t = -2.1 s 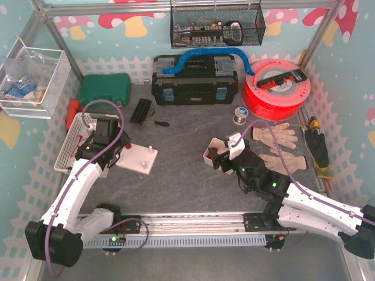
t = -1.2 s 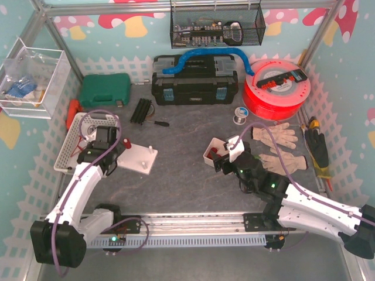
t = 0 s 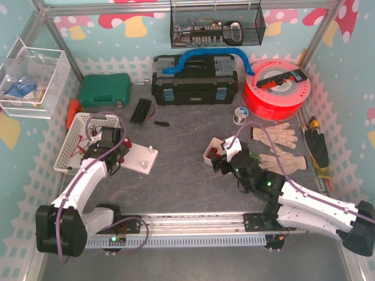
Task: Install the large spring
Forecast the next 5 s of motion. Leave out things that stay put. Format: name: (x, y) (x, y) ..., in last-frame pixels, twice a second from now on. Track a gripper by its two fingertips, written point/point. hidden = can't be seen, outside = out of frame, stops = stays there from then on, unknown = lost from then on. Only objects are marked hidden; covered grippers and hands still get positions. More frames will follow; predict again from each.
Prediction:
red spring: (217, 158) hidden (217, 158) (217, 158) (217, 158) (217, 158) (219, 159) (220, 159) hidden hidden (209, 138)
robot's left gripper: (111, 156)/(121, 147) (110, 140)/(126, 128) (141, 131)/(159, 125) (149, 132)/(167, 127) (148, 131)/(166, 127) (147, 130)/(166, 127) (147, 130)/(166, 128) (148, 130)/(166, 127) (146, 129)/(165, 126) (148, 129)/(164, 125) (165, 130)/(173, 128)
robot's right gripper: (210, 152)/(232, 142) (214, 148)/(237, 141) (226, 144)/(237, 142) (221, 150)/(230, 150) (218, 152)/(227, 155) (214, 156)/(222, 158) (217, 153)/(223, 155) (216, 153)/(225, 154) (218, 155)/(224, 155) (214, 141)/(220, 140) (205, 139)/(210, 135)

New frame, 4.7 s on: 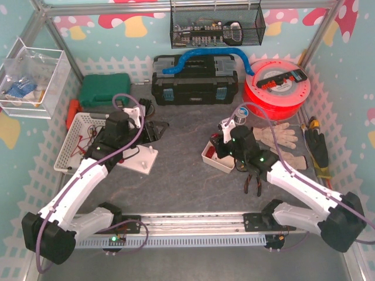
red spring: (215, 138) (204, 138) (196, 142) (192, 141) (190, 140) (187, 137) (164, 135) hidden hidden hidden hidden
robot's left gripper: (155, 128)/(166, 126) (175, 133)/(182, 132) (187, 138)/(193, 138) (190, 139)/(195, 139) (193, 141)/(197, 140) (190, 139)/(194, 139) (157, 130)/(163, 129) (137, 150)/(143, 147) (136, 157)/(142, 153) (136, 157)/(143, 154) (137, 161)/(144, 158)
robot's right gripper: (211, 139)/(217, 136) (200, 142)/(205, 136) (192, 145)/(196, 139) (189, 145)/(193, 140) (190, 143)/(195, 137) (188, 147)/(197, 136) (197, 152)/(215, 137) (197, 148)/(217, 137) stops

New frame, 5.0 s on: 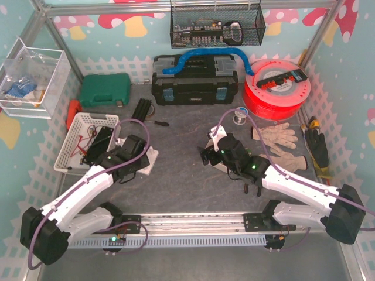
red spring: hidden hidden (210, 152) (210, 152) hidden hidden (213, 155) (213, 155) hidden (205, 138) (198, 141)
robot's left gripper: (137, 161)/(144, 158) (138, 163)/(145, 160) (137, 161)/(150, 155) (139, 145)/(159, 136) (143, 145)/(163, 138) (142, 145)/(163, 138) (142, 144)/(163, 137) (135, 142)/(156, 134) (145, 140)/(162, 134) (170, 134)/(179, 131) (188, 137)/(195, 137)
robot's right gripper: (198, 148)/(218, 136) (199, 148)/(219, 137) (202, 147)/(222, 142) (213, 148)/(221, 149) (210, 152)/(218, 153) (208, 150)/(216, 152) (210, 148)/(217, 150) (211, 148)/(217, 150) (211, 137)/(217, 137) (203, 140)/(207, 135) (194, 143)/(198, 137)

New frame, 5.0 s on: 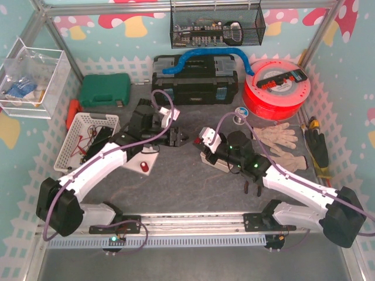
red spring: (198, 141) (193, 142) (192, 141) (183, 133) (162, 125) (151, 133) (151, 141) (151, 146) (151, 148) (152, 151) (152, 151)
robot's left gripper: (188, 137)/(195, 137) (193, 142)/(198, 142) (194, 142)/(197, 142) (184, 135)/(188, 134) (156, 123)/(161, 122) (145, 130)/(152, 129) (146, 137)/(152, 136) (146, 142)/(152, 141) (147, 145)/(153, 144) (146, 146)/(155, 144) (141, 126)/(162, 122)
robot's right gripper: (194, 143)/(198, 137) (191, 144)/(195, 138) (190, 145)/(193, 138) (190, 150)/(206, 132) (205, 150)/(226, 142) (210, 154)/(232, 148) (211, 153)/(233, 148) (212, 152)/(234, 147) (212, 151)/(234, 147) (213, 150)/(235, 146) (218, 129)/(241, 124)

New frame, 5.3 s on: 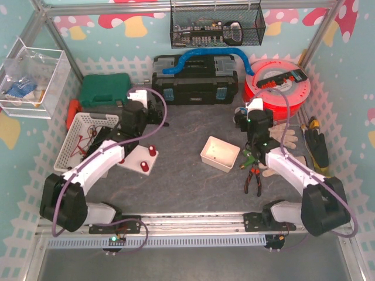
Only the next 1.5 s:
robot's left gripper: (137, 103)/(160, 104) (112, 120)/(134, 120) (117, 123)/(138, 124) (115, 124)/(136, 125)
robot's right gripper: (241, 111)/(264, 109) (253, 118)/(275, 117) (253, 126)/(275, 124) (254, 126)/(276, 125)

